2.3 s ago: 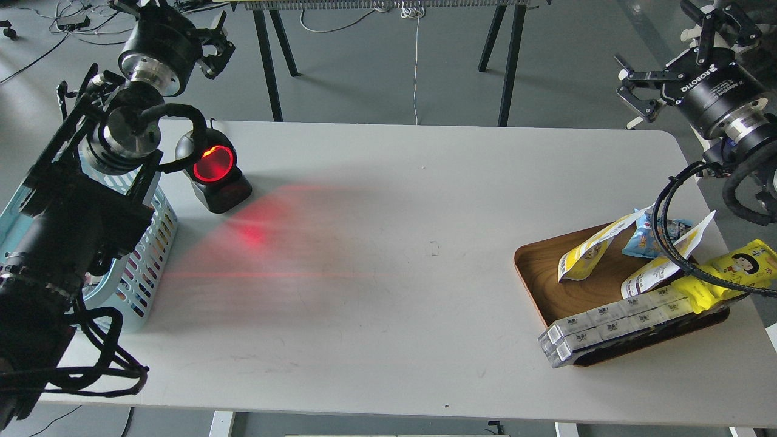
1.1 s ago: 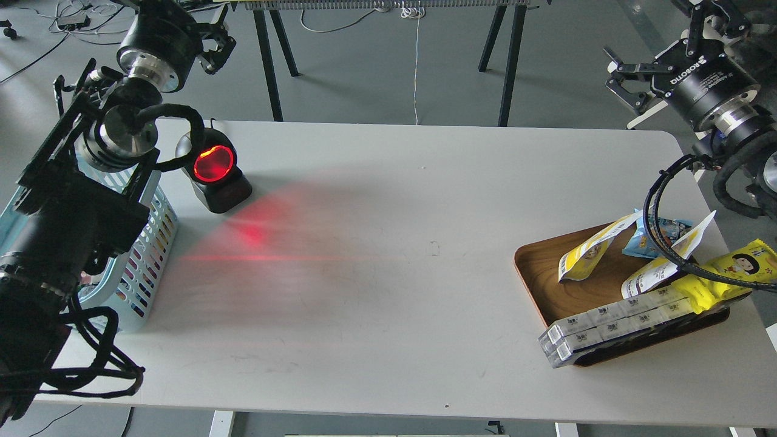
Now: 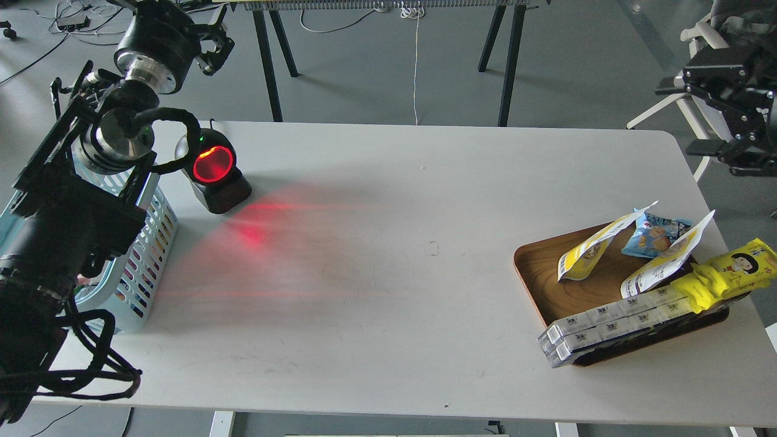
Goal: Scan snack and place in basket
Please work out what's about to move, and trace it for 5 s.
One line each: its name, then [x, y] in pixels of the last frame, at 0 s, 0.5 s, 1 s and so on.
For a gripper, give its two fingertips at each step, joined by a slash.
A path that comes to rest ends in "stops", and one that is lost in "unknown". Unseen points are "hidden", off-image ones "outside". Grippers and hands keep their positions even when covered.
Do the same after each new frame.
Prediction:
yellow and white snack pouch: [597, 246] [597, 246] [597, 246] [596, 249] [586, 236] [520, 160] [382, 184] [344, 227] [352, 223] [359, 218] [359, 218]
robot's left gripper: outside/[232, 19] outside/[238, 22] outside/[237, 22] outside/[235, 22] outside/[236, 22] outside/[236, 22] outside/[235, 20] outside/[236, 18] outside/[233, 18] outside/[214, 17] outside/[104, 2]
robot's right gripper: [657, 86]/[685, 141] [655, 154]/[671, 212] [624, 184]/[640, 236] [628, 229]/[628, 229] [625, 217]/[625, 217] [564, 112]/[564, 112] [409, 147]/[409, 147] [367, 199]/[367, 199] [367, 191]/[370, 200] [363, 142]/[375, 200] [401, 13]/[400, 84]

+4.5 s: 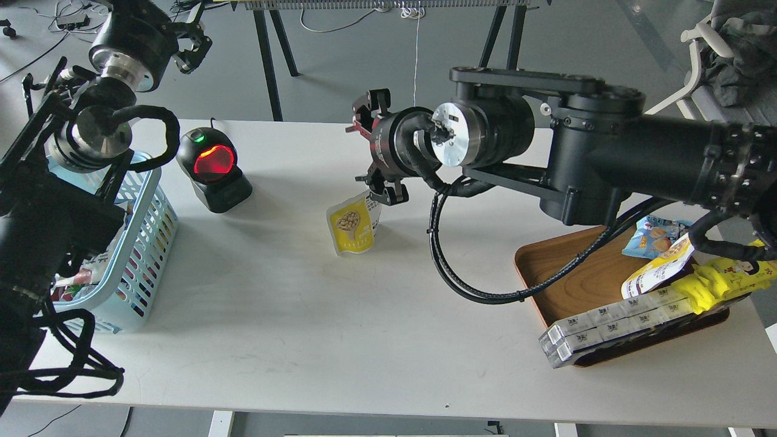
robot's left gripper: outside/[210, 17] outside outside outside outside [121, 42]/[60, 37] [278, 121]/[228, 91] [372, 141]/[322, 112] [381, 179]/[335, 150] [376, 202]/[342, 182] [367, 202]/[367, 202]
robot's right gripper: [360, 133]/[372, 192] [408, 6]/[405, 77] outside/[445, 59] outside/[488, 44] outside/[503, 53] [546, 31]/[512, 85] [561, 57]/[531, 109] [564, 61]/[543, 114] [559, 67]/[541, 119] [553, 71]/[536, 123] [553, 71]/[536, 123]

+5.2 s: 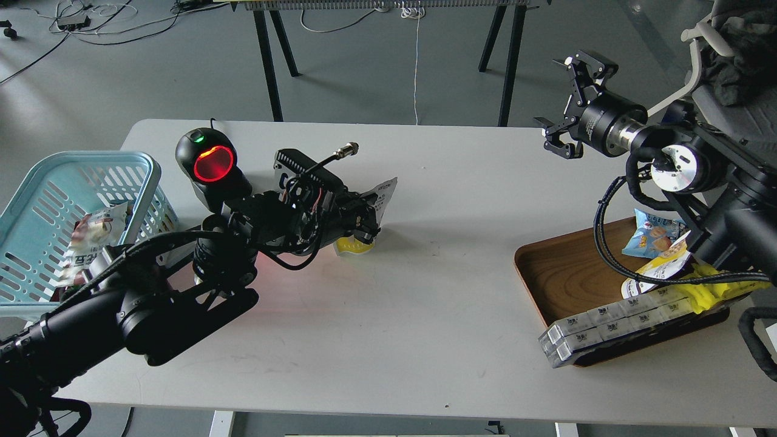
yellow and white snack pouch: [361, 218] [364, 205] [319, 170] [241, 142] [252, 204] [260, 202] [273, 198] [289, 184] [288, 178] [287, 174] [280, 187]
robot's left gripper: [367, 202]/[367, 202] [375, 186]/[375, 186] [312, 136]/[312, 136] [236, 118]/[236, 118] [253, 179]/[253, 179] [257, 177]/[257, 177] [276, 177]/[276, 177] [293, 159]/[293, 159] [287, 153]/[287, 153] [285, 146]/[285, 146] [279, 162]/[279, 162]
robot's right gripper: [553, 70]/[536, 122] [556, 66]/[537, 118] [564, 75]/[542, 124] [569, 83]/[548, 132] [566, 82]/[546, 131] stops

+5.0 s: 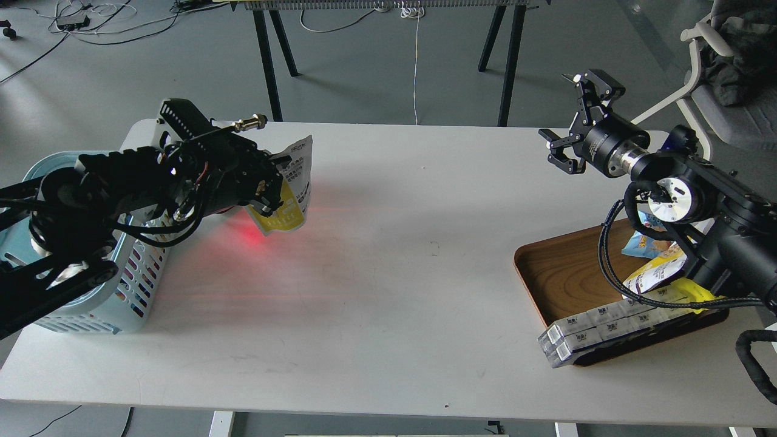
yellow and white snack pouch: [279, 188] [234, 149] [180, 111] [16, 101] [5, 202] [38, 232] [51, 251] stops
robot's left gripper: [273, 161]/[273, 161] [257, 156]/[257, 156] [165, 71]/[165, 71] outside outside [24, 199]/[22, 198] [44, 195]/outside [12, 65]/outside outside outside outside
robot's right gripper: [562, 85]/[541, 134] [559, 85]/[538, 134] [557, 85]/[537, 134] [554, 86]/[534, 135] [553, 87]/[534, 136] [554, 89]/[535, 137] [540, 85]/[521, 134] [530, 75]/[511, 125] [535, 68]/[514, 118] [540, 60]/[516, 110] [545, 42]/[516, 94]

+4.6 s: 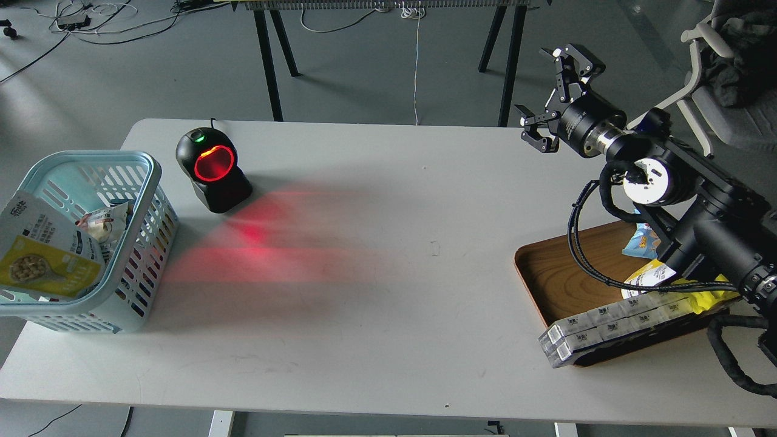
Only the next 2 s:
robot's left gripper: outside outside outside/[145, 43] outside/[201, 49] [145, 1]/[201, 51]
robot's right gripper: [540, 59]/[516, 110] [548, 32]/[518, 85] [626, 2]/[576, 55] [629, 26]/[576, 73] [611, 34]/[561, 80]

